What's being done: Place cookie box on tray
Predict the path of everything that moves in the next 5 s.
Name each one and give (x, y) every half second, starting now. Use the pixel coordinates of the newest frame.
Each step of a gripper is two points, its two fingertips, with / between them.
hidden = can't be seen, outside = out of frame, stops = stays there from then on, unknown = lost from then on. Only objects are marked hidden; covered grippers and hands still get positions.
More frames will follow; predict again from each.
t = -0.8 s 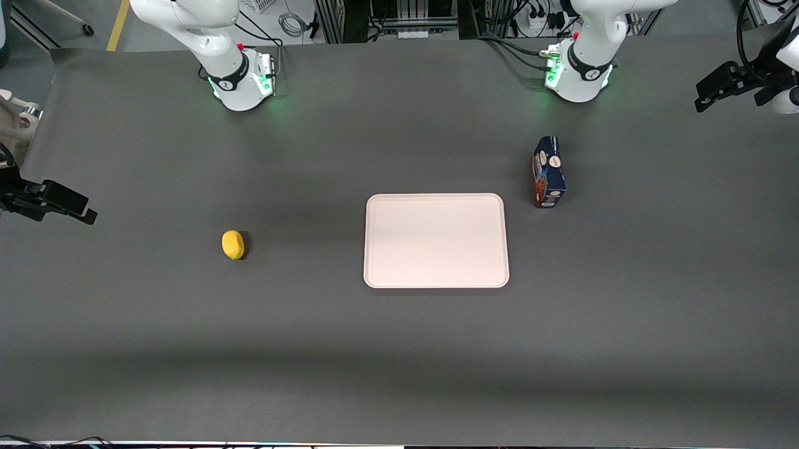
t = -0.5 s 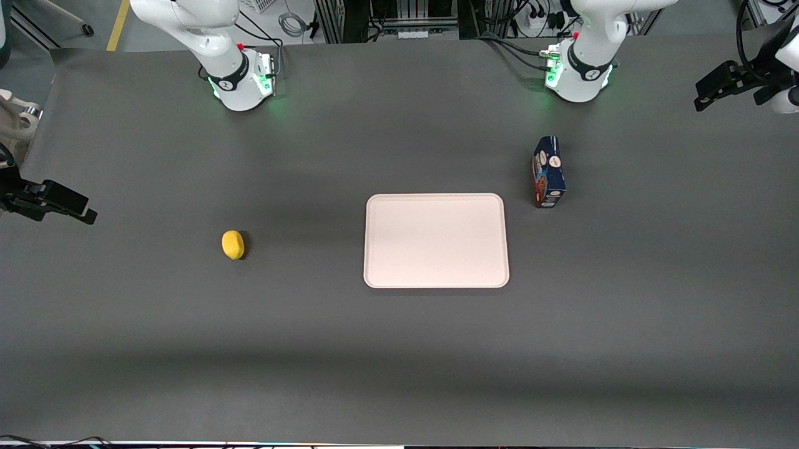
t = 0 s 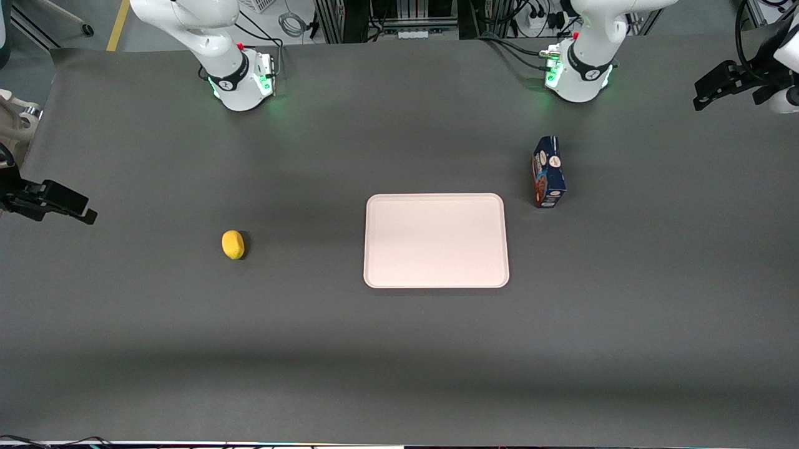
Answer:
blue cookie box: (548, 172) (548, 172) (548, 172) (548, 172) (548, 172) (548, 172) (547, 173) (552, 181) (535, 204) (506, 229) (497, 238)
right gripper: (694, 100)/(698, 110) (692, 94)/(695, 104) (622, 76)/(629, 86) (574, 112)/(585, 120) (545, 155)/(561, 160) (538, 167)/(557, 172) (538, 167)/(555, 172) (542, 173)/(561, 177) (525, 197)/(544, 200) (497, 226)/(516, 228) (488, 235)/(506, 237)

